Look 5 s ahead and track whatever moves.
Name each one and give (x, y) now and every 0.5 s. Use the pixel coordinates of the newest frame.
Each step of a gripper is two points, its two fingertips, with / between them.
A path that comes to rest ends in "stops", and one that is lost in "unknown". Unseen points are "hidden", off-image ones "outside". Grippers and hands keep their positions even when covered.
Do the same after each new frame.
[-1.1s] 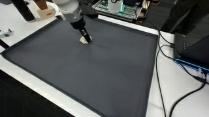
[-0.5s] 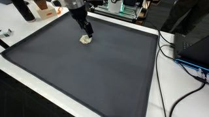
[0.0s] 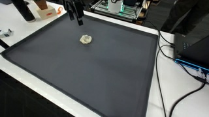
gripper: (73, 20)/(81, 25) (73, 20)/(79, 18) (80, 21)/(83, 18) (84, 24)/(85, 22) (84, 27)/(83, 27) (82, 30)/(79, 33) (81, 32)/(77, 38) (80, 31)/(77, 40) (79, 29)/(78, 39) (78, 29)/(78, 40) (78, 30)/(80, 42)

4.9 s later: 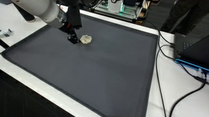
gripper: (78, 30)/(79, 41) (78, 31)/(82, 43) (79, 32)/(84, 44) (78, 35)/(84, 47) (80, 35)/(87, 47) (81, 33)/(89, 45) (82, 33)/(91, 43) (83, 32)/(93, 41) (82, 29)/(92, 38) (81, 28)/(92, 36) (81, 27)/(92, 34)

